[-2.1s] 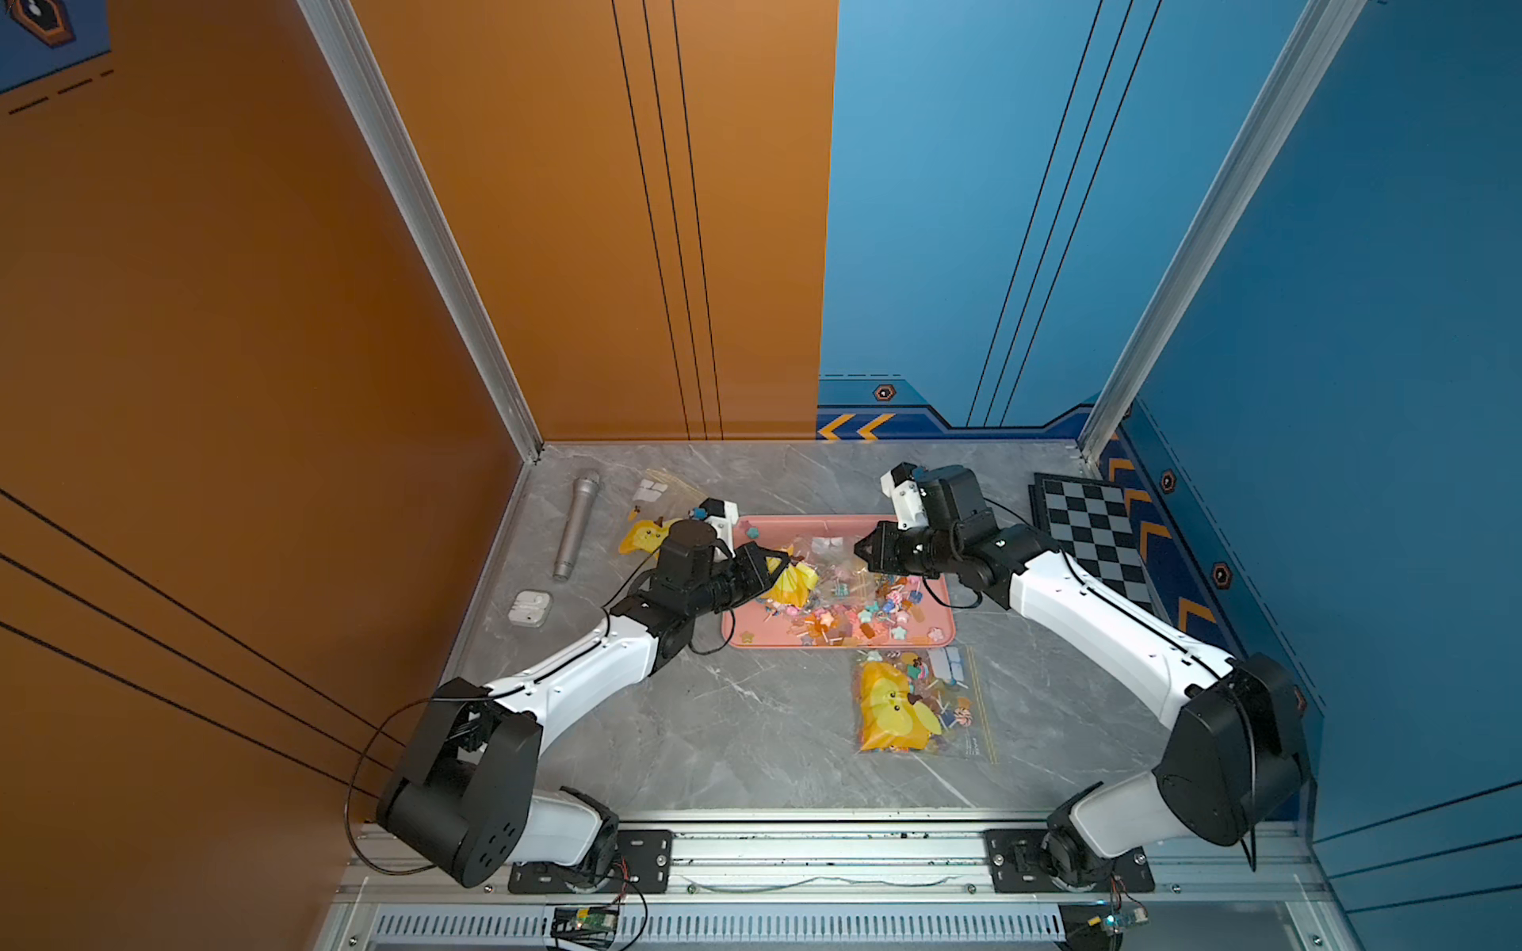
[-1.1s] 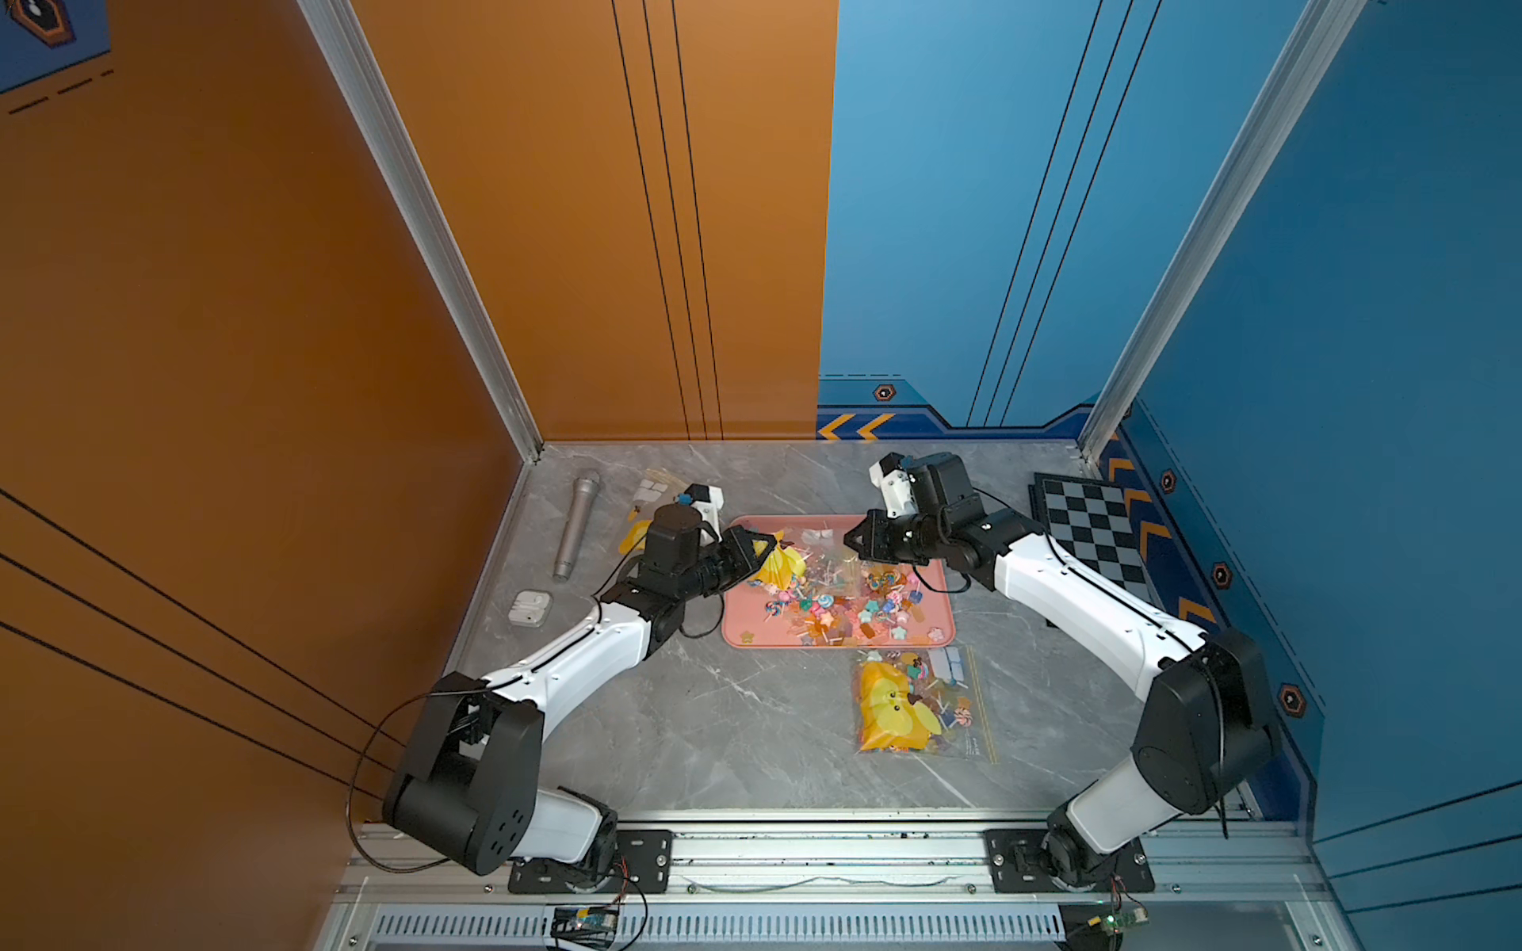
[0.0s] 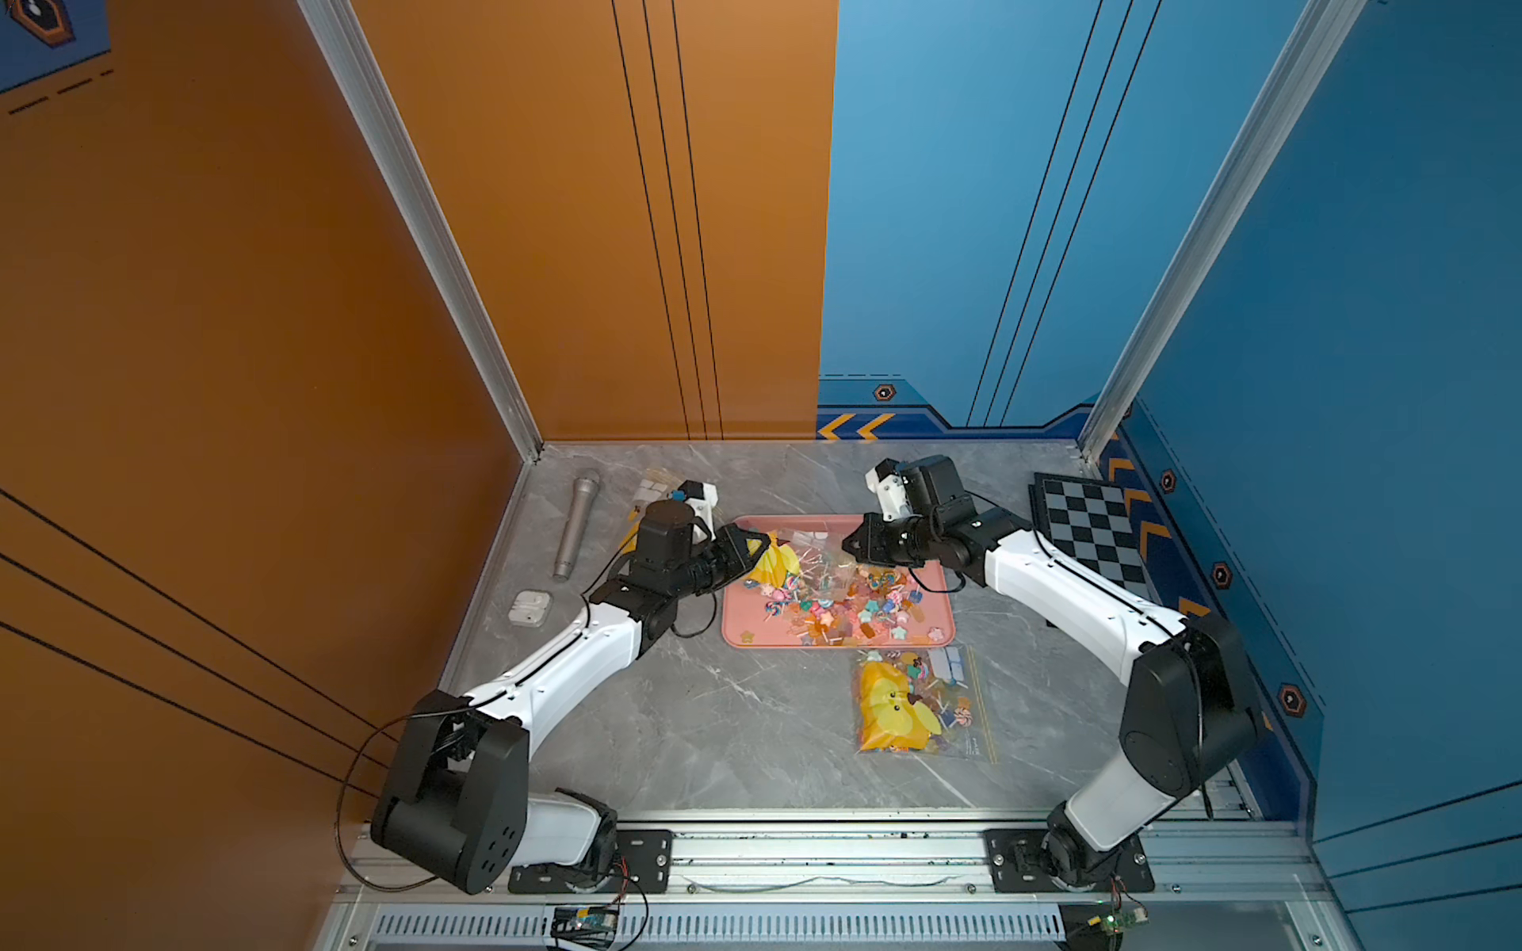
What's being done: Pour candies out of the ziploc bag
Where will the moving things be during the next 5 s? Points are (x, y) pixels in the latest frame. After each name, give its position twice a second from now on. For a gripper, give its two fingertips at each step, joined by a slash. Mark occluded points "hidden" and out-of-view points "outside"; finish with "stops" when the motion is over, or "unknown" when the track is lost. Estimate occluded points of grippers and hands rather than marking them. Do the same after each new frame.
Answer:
ziploc bag with yellow print: (799, 566) (794, 566) (785, 563) (768, 563) (754, 563) (746, 563) (741, 563) (740, 563) (741, 559) (745, 553) (751, 546)
robot's left gripper: (763, 542)/(768, 539) (760, 541)/(764, 539) (748, 538)/(752, 536) (727, 535)/(731, 532) (712, 535)/(717, 532) (698, 535)/(702, 532) (695, 538)/(699, 535) (694, 536)/(699, 533) (696, 539)/(701, 536) (696, 537)/(701, 534) (708, 528)/(713, 525)
robot's right gripper: (844, 545)/(845, 545) (840, 548)/(841, 548) (832, 543)/(833, 543) (813, 551)/(814, 551) (802, 546)/(803, 547) (790, 545)/(790, 545) (785, 543)/(786, 543) (780, 541)/(781, 541) (781, 536)/(782, 536) (785, 519)/(785, 519) (796, 509)/(796, 509)

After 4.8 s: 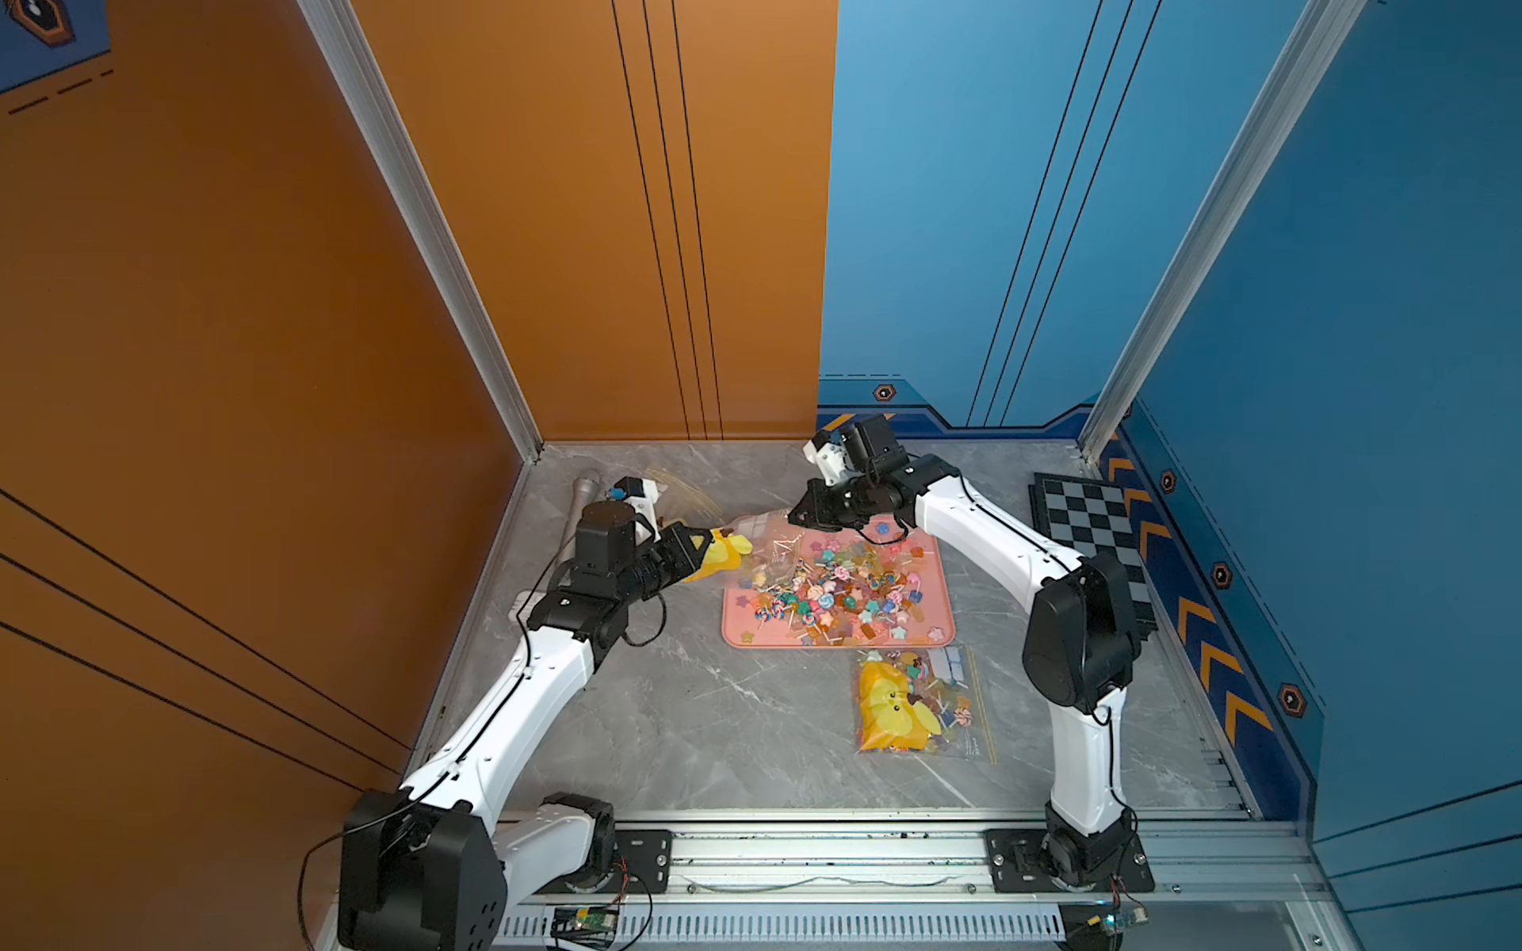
ziploc bag with yellow print: (747, 549) (757, 541) (761, 537) (764, 535) (770, 533) (790, 535) (808, 537) (825, 540) (834, 541) (839, 549) (837, 561)
robot's left gripper: (703, 537)/(708, 534) (712, 526)/(717, 523) (718, 515)/(723, 513) (720, 517)/(725, 514) (726, 519)/(731, 516) (745, 523)/(750, 521) (762, 516)/(768, 514) (778, 515)/(784, 514) (786, 515)/(793, 514) (796, 525)/(807, 524) (794, 524)/(812, 522)
robot's right gripper: (792, 518)/(792, 518) (793, 507)/(793, 507) (790, 503)/(791, 503) (793, 504)/(794, 504) (803, 501)/(803, 501) (826, 508)/(827, 508) (844, 510)/(845, 510) (860, 517)/(861, 517) (868, 517)/(868, 517) stops

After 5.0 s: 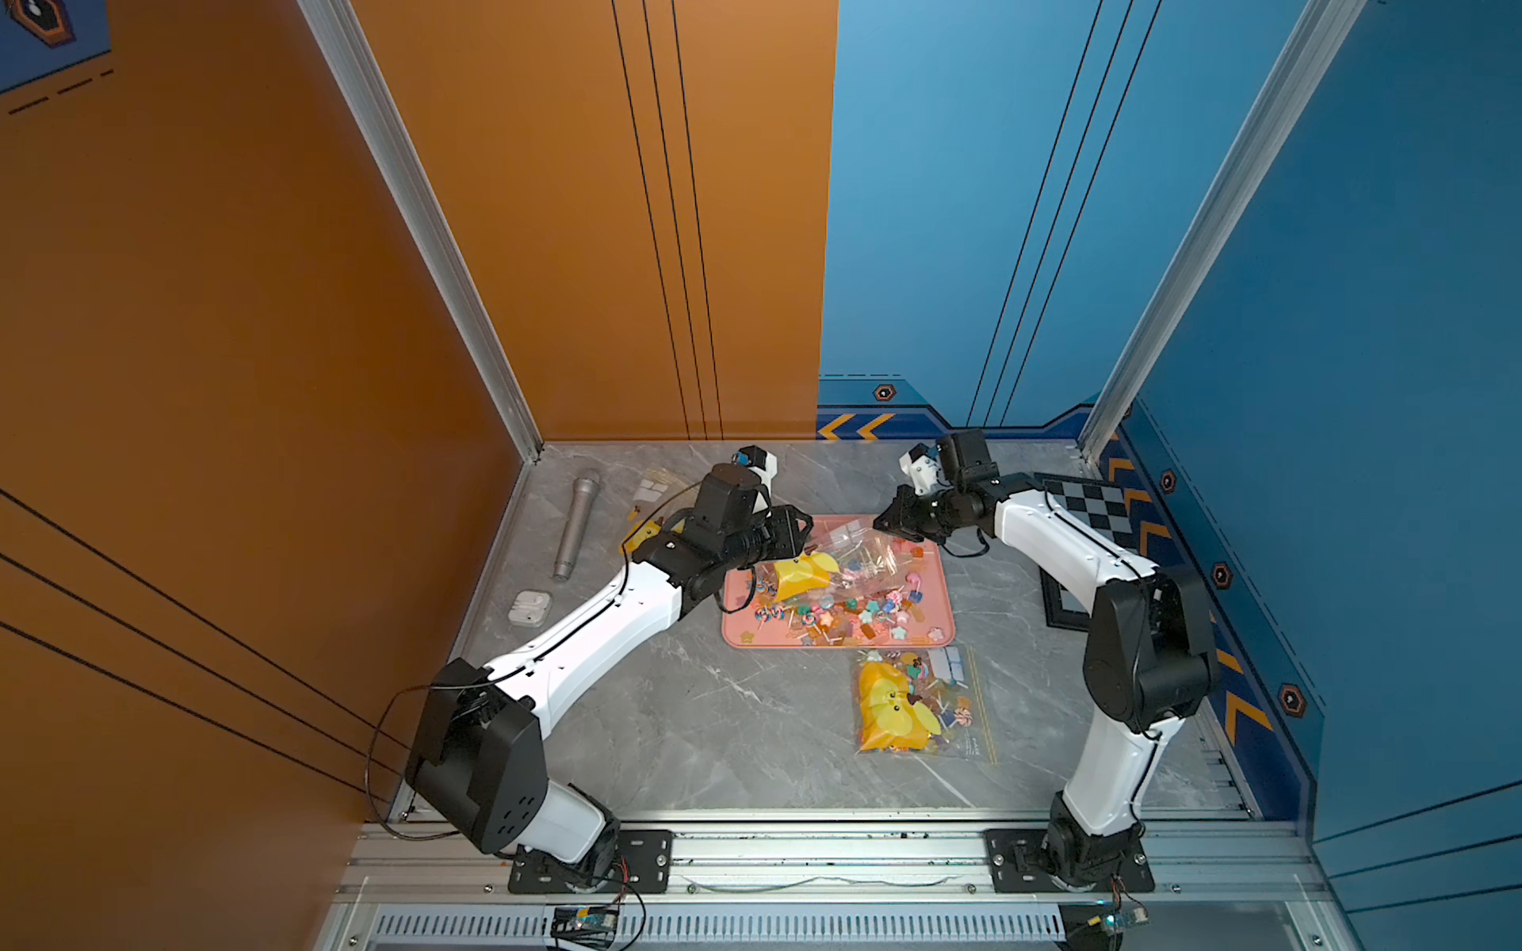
ziploc bag with yellow print: (837, 561) (839, 561) (840, 561) (842, 553) (844, 545) (843, 544) (847, 538) (858, 532) (869, 531) (879, 541) (878, 552)
robot's left gripper: (794, 524)/(812, 522) (755, 572)/(782, 563) (779, 577)/(796, 569) (797, 541)/(798, 540) (802, 516)/(802, 516) (795, 516)/(796, 516) (796, 508)/(797, 508) (802, 501)/(802, 501) (815, 500)/(816, 501) (829, 506)/(830, 507) (851, 513)/(852, 514)
robot's right gripper: (875, 524)/(876, 524) (874, 526)/(874, 527) (870, 528)/(870, 529) (869, 528)/(870, 528) (872, 531)/(873, 532) (872, 526)/(873, 527) (866, 524)/(867, 524) (878, 513)/(878, 513) (896, 515)/(897, 515) (911, 527)/(912, 527) (909, 539)/(909, 540)

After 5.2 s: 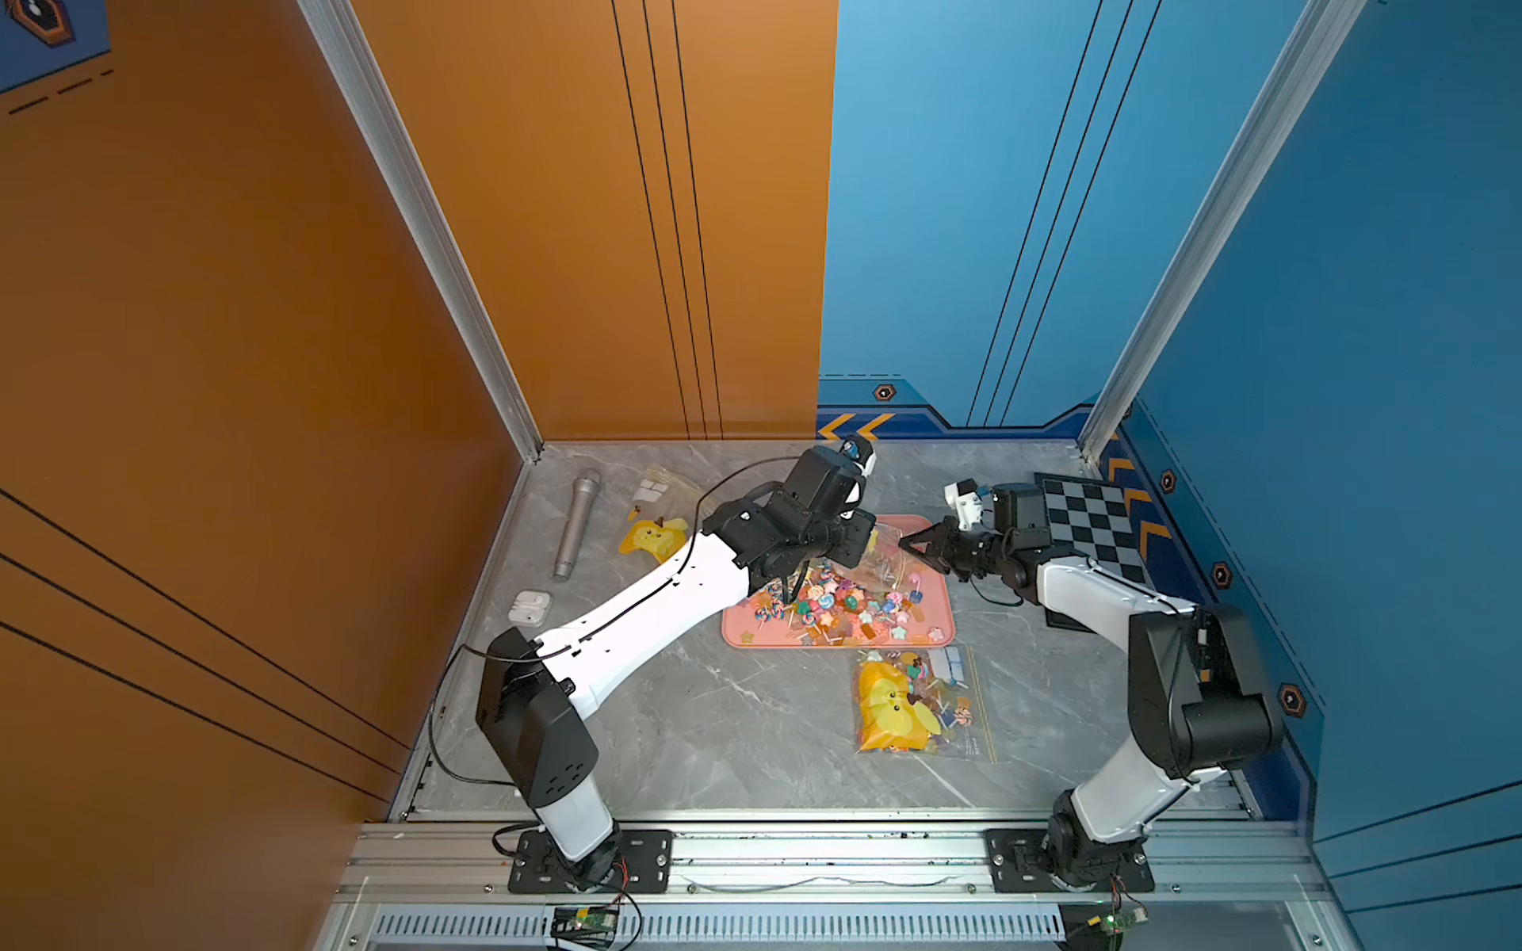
ziploc bag with yellow print: (875, 556) (870, 551) (852, 526) (779, 476) (694, 458) (644, 473) (630, 498) (625, 504) (617, 516) (601, 530) (599, 530)
robot's left gripper: (854, 518)/(855, 518) (862, 511)/(863, 512) (824, 480)/(824, 481) (735, 451)/(736, 451) (648, 442)/(649, 442) (604, 482)/(605, 482) (605, 529)/(621, 519) (599, 544)/(645, 515) (624, 541)/(681, 522) (719, 578)/(779, 582) (814, 649)/(867, 666)
robot's right gripper: (903, 544)/(903, 544) (888, 550)/(888, 550) (902, 537)/(911, 546) (914, 538)/(927, 549) (915, 546)/(929, 557) (916, 557)/(930, 568) (916, 562)/(930, 573) (916, 562)/(930, 573) (922, 565)/(936, 576) (976, 597)/(994, 612) (979, 649)/(1005, 663)

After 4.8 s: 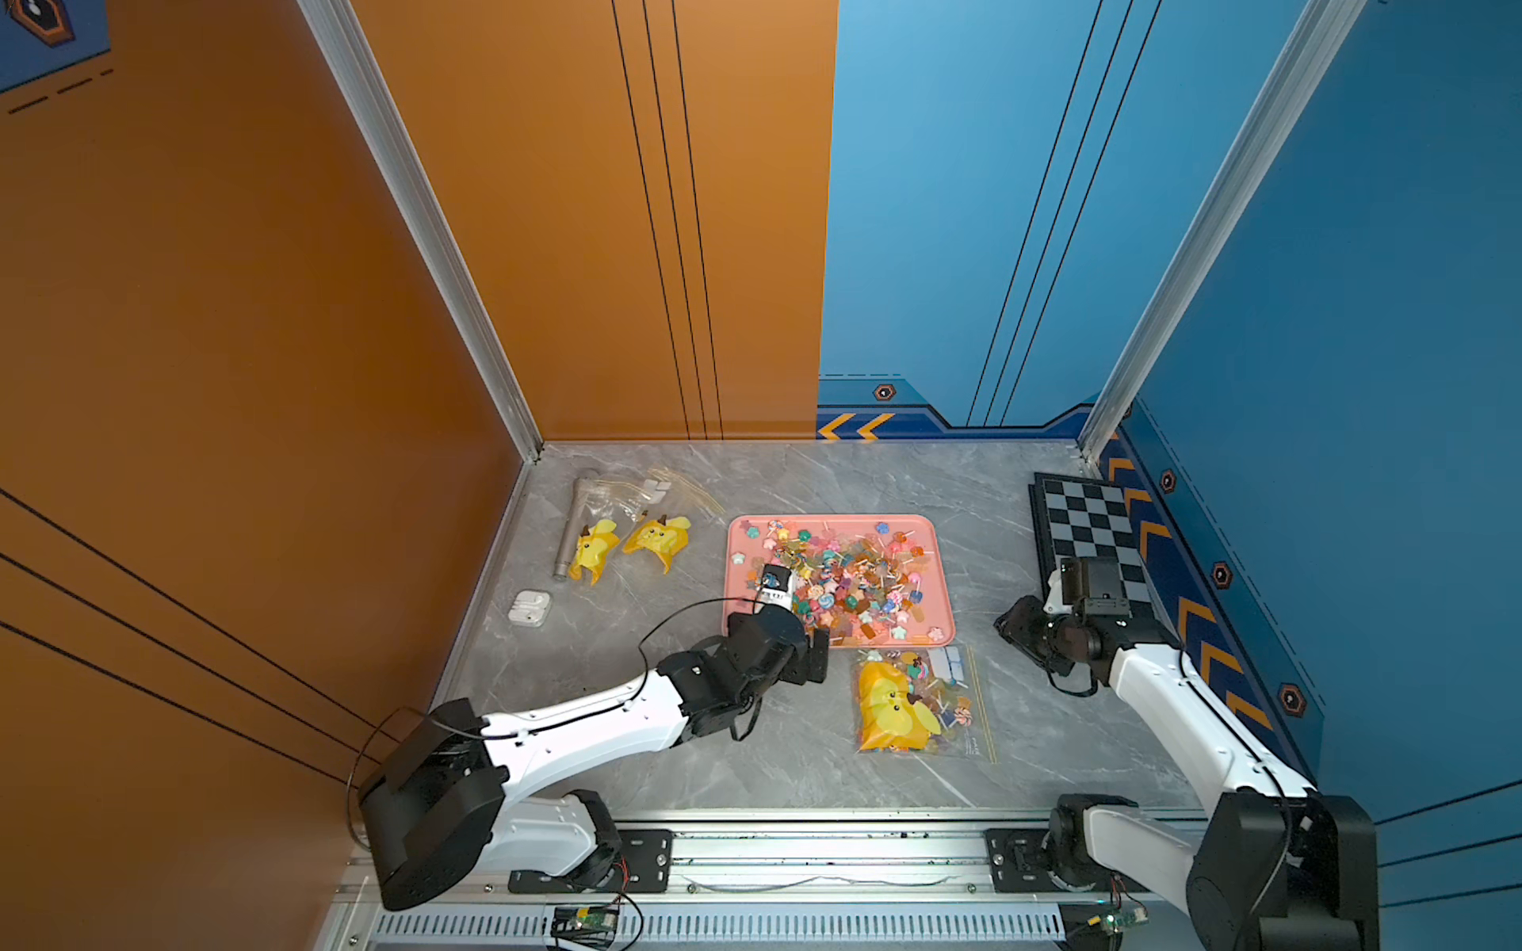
candy-filled ziploc bag with yellow print: (920, 701) (920, 701) (920, 701) (918, 701) (906, 701) (894, 701) (892, 701) (874, 699) (857, 696) (846, 695) (845, 696)
robot's left gripper: (769, 621)/(828, 634) (832, 669)/(876, 683) (853, 688)/(884, 696) (855, 690)/(861, 691) (836, 681)/(850, 683) (850, 690)/(876, 695) (850, 688)/(860, 689) (819, 676)/(828, 677) (805, 678)/(814, 679) (802, 668)/(819, 673) (806, 651)/(827, 657)
robot's right gripper: (996, 624)/(1017, 640) (977, 662)/(1004, 675) (962, 684)/(989, 695) (949, 683)/(973, 692) (928, 679)/(949, 686) (913, 674)/(933, 680) (920, 663)/(940, 670) (924, 661)/(944, 669) (906, 670)/(926, 677) (886, 667)/(905, 674) (868, 655)/(883, 663)

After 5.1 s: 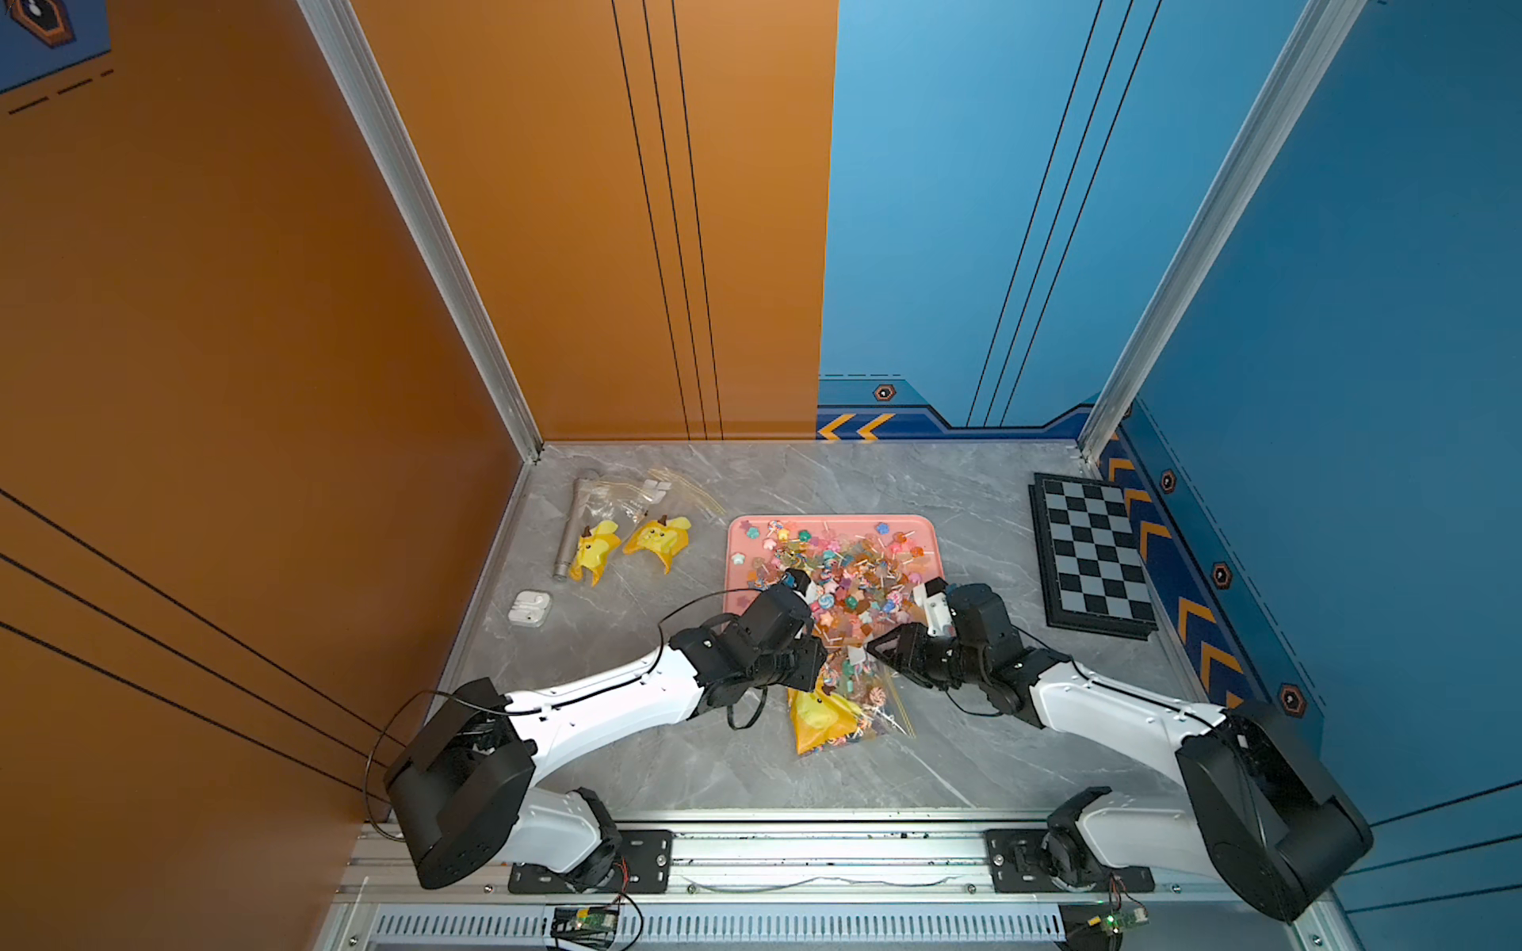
robot's left gripper: (805, 651)/(826, 657) (804, 650)/(826, 656) (807, 655)/(829, 661) (809, 654)/(830, 660) (810, 653)/(831, 659) (808, 650)/(829, 656) (825, 641)/(851, 646) (828, 642)/(853, 646) (838, 642)/(851, 643) stops
robot's right gripper: (868, 648)/(881, 657) (896, 643)/(909, 652) (891, 663)/(905, 671) (886, 666)/(887, 666) (848, 647)/(848, 647) (850, 653)/(850, 653) (857, 661)/(864, 662) (846, 668)/(857, 670) (848, 663)/(859, 665) (867, 654)/(878, 656) (863, 669)/(875, 671)

